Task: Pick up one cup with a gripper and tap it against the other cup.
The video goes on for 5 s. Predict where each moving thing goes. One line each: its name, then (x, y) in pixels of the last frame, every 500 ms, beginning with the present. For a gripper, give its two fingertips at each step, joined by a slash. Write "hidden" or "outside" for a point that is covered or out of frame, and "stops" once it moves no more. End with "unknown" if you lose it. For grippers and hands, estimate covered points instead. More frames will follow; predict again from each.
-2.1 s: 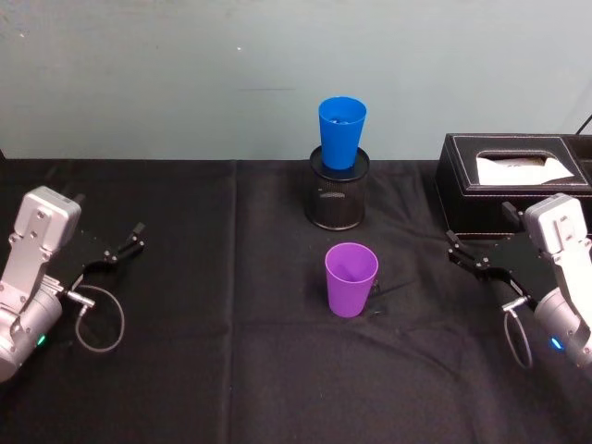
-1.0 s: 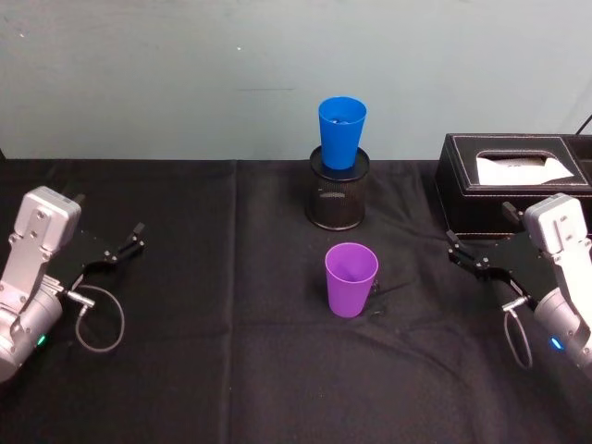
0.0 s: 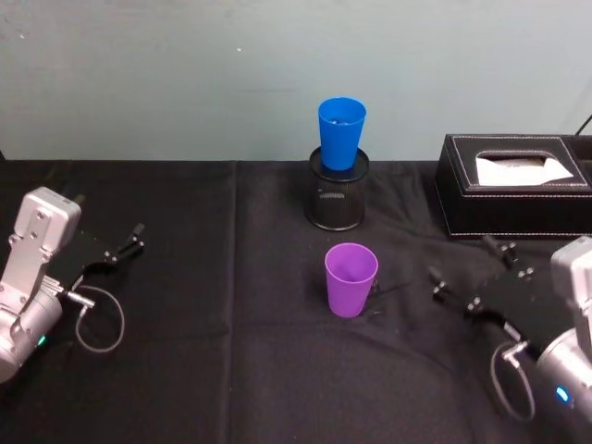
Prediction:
purple cup: (351, 278) (351, 278) (351, 278) (351, 278) (351, 278) (358, 244) (364, 209) (361, 183) stops
right gripper: (432, 271)/(487, 240) (355, 316)/(401, 275) (344, 303)/(390, 266) (333, 289)/(378, 257) (322, 276)/(366, 248) (331, 237)/(376, 214) (339, 199)/(386, 180) (333, 170)/(375, 148) stops

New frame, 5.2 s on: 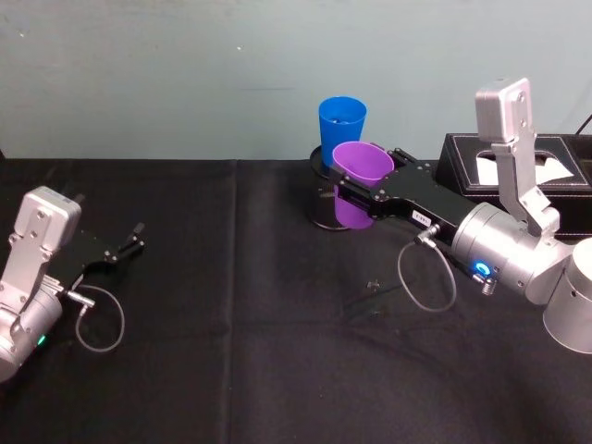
purple cup: (361, 183) (361, 183) (361, 183) (361, 183) (361, 183) (354, 181) (349, 169) (349, 152) (347, 140) (347, 133) (345, 129)
right gripper: (333, 170)/(374, 148) (333, 170)/(374, 148) (333, 170)/(374, 148) (333, 170)/(374, 148) (333, 170)/(374, 148) (327, 169)/(368, 147) (323, 157)/(363, 137) (323, 140)/(364, 122) (321, 126)/(361, 110) (321, 120)/(361, 104) (320, 114)/(360, 99)

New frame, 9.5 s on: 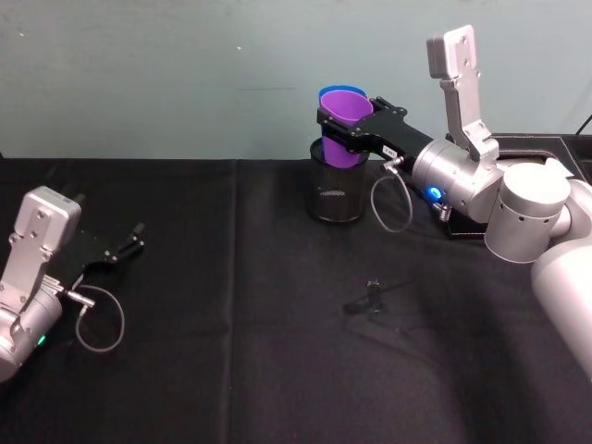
purple cup: (345, 128) (345, 128) (345, 128) (345, 128) (345, 128) (343, 139) (341, 150) (339, 161) (338, 209) (338, 258) (337, 275)
right gripper: (319, 113)/(360, 98) (319, 113)/(360, 98) (319, 113)/(360, 98) (319, 113)/(360, 98) (319, 113)/(360, 98) (317, 125)/(358, 108) (315, 136)/(357, 118) (313, 148)/(355, 129) (313, 200)/(354, 178) (313, 252)/(353, 227) (313, 270)/(351, 244)

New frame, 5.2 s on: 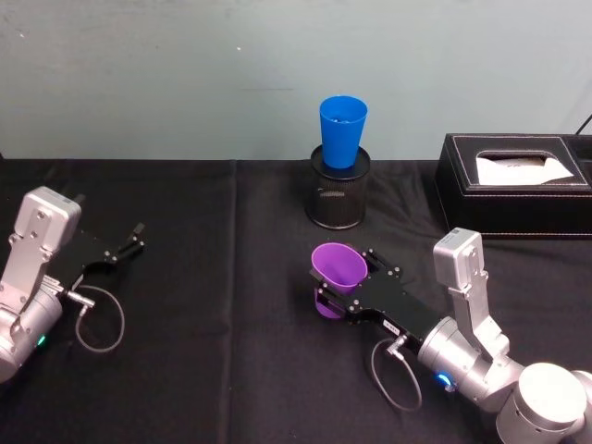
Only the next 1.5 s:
right gripper: (313, 274)/(351, 248) (310, 276)/(352, 246) (319, 258)/(364, 219) (337, 227)/(380, 182)

